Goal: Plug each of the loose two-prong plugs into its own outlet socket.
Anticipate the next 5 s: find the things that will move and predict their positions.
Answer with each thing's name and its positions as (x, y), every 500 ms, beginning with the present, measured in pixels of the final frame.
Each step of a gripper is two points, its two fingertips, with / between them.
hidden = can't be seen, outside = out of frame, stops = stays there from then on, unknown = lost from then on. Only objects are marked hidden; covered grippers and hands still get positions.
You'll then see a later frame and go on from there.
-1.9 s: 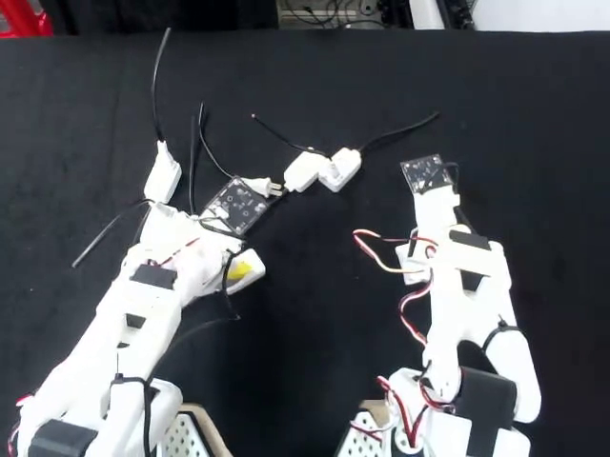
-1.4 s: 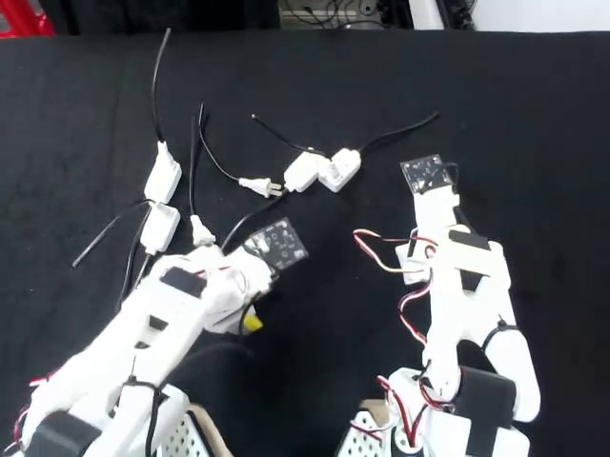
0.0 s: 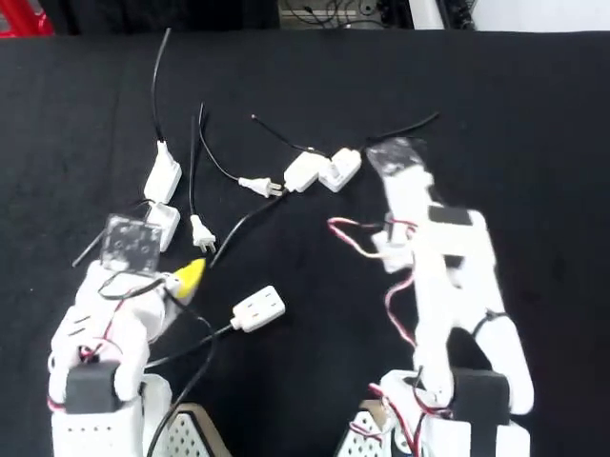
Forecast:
left gripper: (160, 249)/(205, 259) (131, 276)/(167, 282) (121, 290)/(152, 296) stops
right gripper: (386, 224)/(413, 215) (232, 225)/(252, 205) (193, 240)/(213, 220) (193, 236)/(209, 225) (194, 228)/(206, 219) (200, 226)/(212, 216) (200, 219)/(212, 209) (225, 205)/(237, 195) (291, 216)/(303, 208) (305, 228)/(317, 220) (309, 244)/(321, 235)

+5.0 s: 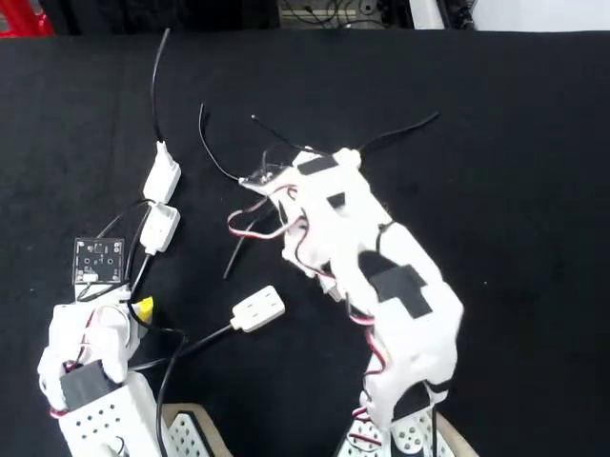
white two-prong plug with black cord: hidden hidden hidden hidden hidden hidden hidden hidden hidden (249, 230) (225, 250)
left gripper: (122, 290)/(152, 297) (122, 290)/(152, 297) (122, 290)/(152, 297) (122, 290)/(152, 297) (123, 291)/(152, 299) (123, 291)/(152, 299) (123, 291)/(152, 299) (123, 291)/(152, 299) (123, 291)/(152, 299) (123, 291)/(152, 299) (149, 273)/(184, 284)
right gripper: (309, 244)/(321, 235) (317, 248)/(329, 240) (321, 249)/(333, 240) (322, 248)/(334, 240) (329, 248)/(341, 239) (334, 252)/(346, 244) (332, 247)/(345, 238) (315, 235)/(328, 227) (275, 228)/(287, 220) (244, 234)/(256, 226) (212, 252)/(229, 244)

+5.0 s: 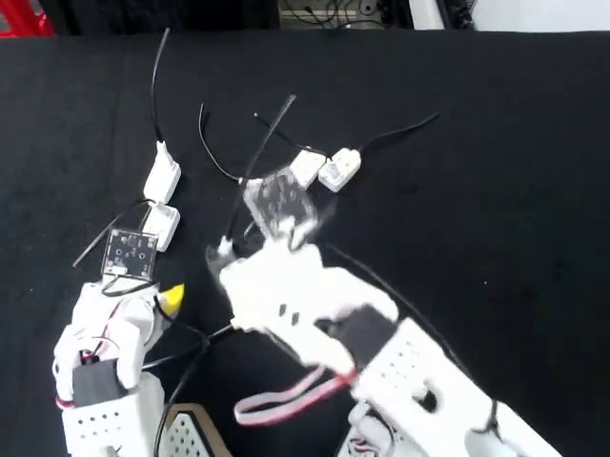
white two-prong plug with black cord: (225, 250) (242, 257) (235, 263) (227, 268) (220, 274) (221, 273) (246, 271) (259, 283) (267, 291) (267, 293) (267, 296)
left gripper: (149, 273)/(184, 284) (193, 267)/(240, 290) (188, 267)/(232, 288) (183, 267)/(224, 287) (178, 268)/(216, 285) (176, 267)/(214, 284) (167, 268)/(203, 290) (149, 285)/(178, 299) (138, 295)/(163, 304) stops
right gripper: (212, 252)/(229, 244) (226, 252)/(239, 242) (219, 259)/(232, 248) (211, 266)/(225, 255) (204, 273)/(217, 261) (205, 273)/(218, 261) (232, 272)/(245, 260) (249, 287)/(262, 275) (259, 296)/(273, 285) (259, 299)/(273, 288) (259, 302)/(273, 290)

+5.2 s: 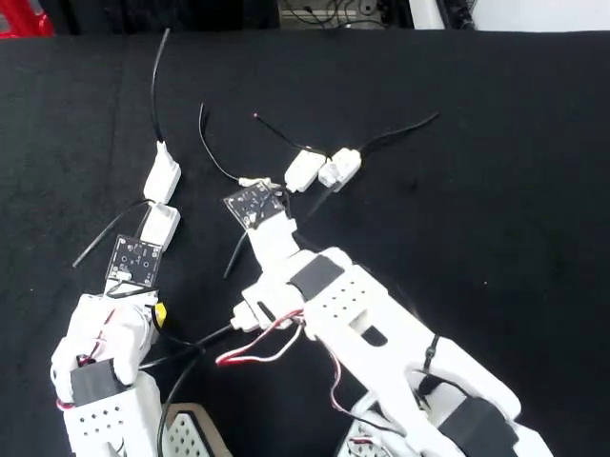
white outlet socket with black cord: (258, 308) (282, 297) (306, 285) (331, 265) (356, 239) (366, 228) (366, 228) (366, 228) (366, 228) (366, 228) hidden
white two-prong plug with black cord: (267, 297) (292, 285) (316, 273) (342, 251) (369, 223) (380, 211) stops
white outlet socket with black cord: (304, 170) (304, 170) (304, 170) (304, 170) (304, 170) (304, 170) (304, 170) (304, 172) (296, 191) (263, 254) (243, 271)
left gripper: (138, 295)/(163, 304) (138, 295)/(163, 304) (138, 295)/(163, 304) (148, 272)/(181, 279) (165, 233)/(212, 238) (222, 211)/(262, 227) (264, 204)/(291, 226) (266, 202)/(283, 220) (265, 209)/(272, 218) (224, 264)/(232, 274) (176, 276)/(190, 283)
right gripper: (259, 303)/(273, 291) (284, 290)/(298, 280) (309, 278)/(323, 268) (336, 251)/(355, 242) (364, 214)/(391, 205) (400, 177)/(431, 171) (419, 167)/(452, 163) (421, 168)/(453, 164) (429, 172)/(461, 170) (432, 172)/(464, 171) (379, 179)/(406, 171)

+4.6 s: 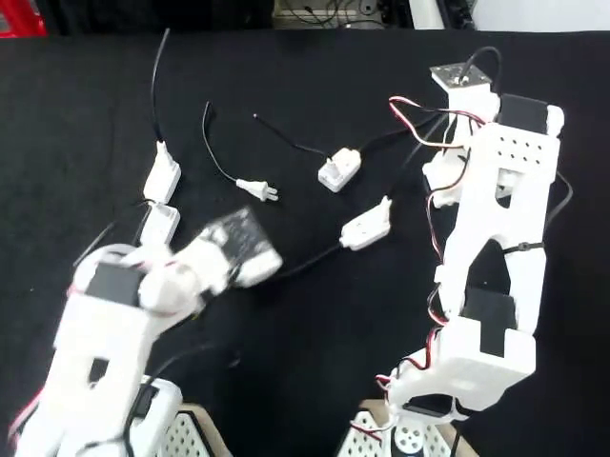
white outlet socket with black cord: (256, 267) (239, 272) (222, 277) (212, 280) stops
white two-prong plug with black cord: (257, 189) (257, 189) (257, 189) (257, 189) (257, 189) (255, 188) (249, 182) (249, 172) (247, 181) (239, 221) (232, 260)
left gripper: (216, 275)/(224, 285) (166, 276)/(181, 283) (116, 277)/(138, 282) (86, 282)/(112, 285) (86, 293)/(110, 296) (89, 294)/(111, 298) (94, 293)/(116, 297) (96, 292)/(118, 296) (110, 278)/(133, 282) (142, 246)/(169, 249) (174, 213)/(204, 216)
right gripper: (433, 172)/(464, 171) (365, 180)/(392, 171) (298, 188)/(320, 170) (254, 195)/(272, 172) (246, 200)/(262, 178) (250, 193)/(261, 182) (244, 188)/(256, 176) (244, 178)/(255, 166) (241, 187)/(252, 175) (230, 226)/(242, 212) (220, 266)/(232, 249)

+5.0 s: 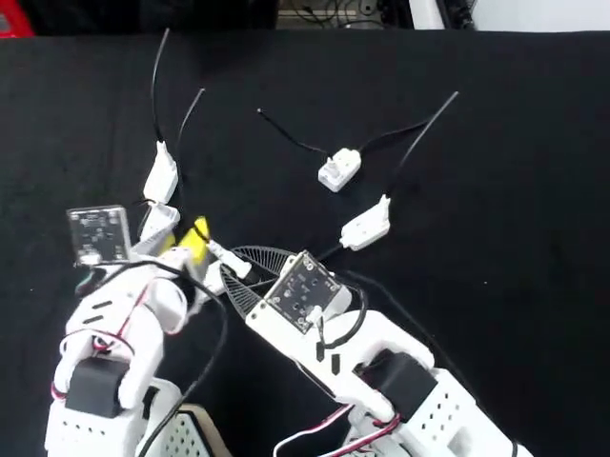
white two-prong plug with black cord: (232, 260) (236, 273) (243, 267) (251, 241) (251, 235) hidden hidden hidden (251, 357) stops
left gripper: (174, 213)/(204, 216) (203, 230)/(233, 238) (201, 244)/(231, 255) (185, 249)/(216, 260) (199, 247)/(232, 255) (188, 245)/(222, 250) (176, 243)/(211, 244) (149, 248)/(185, 248) (97, 263)/(127, 266) (103, 282)/(130, 287) (104, 291)/(130, 296)
right gripper: (220, 266)/(232, 249) (226, 271)/(236, 256) (230, 262)/(242, 247) (233, 237)/(246, 224) (231, 235)/(244, 224) (227, 248)/(238, 238) (223, 261)/(232, 252) (223, 276)/(232, 263) (227, 297)/(240, 275) (226, 326)/(239, 302) (224, 341)/(237, 318)

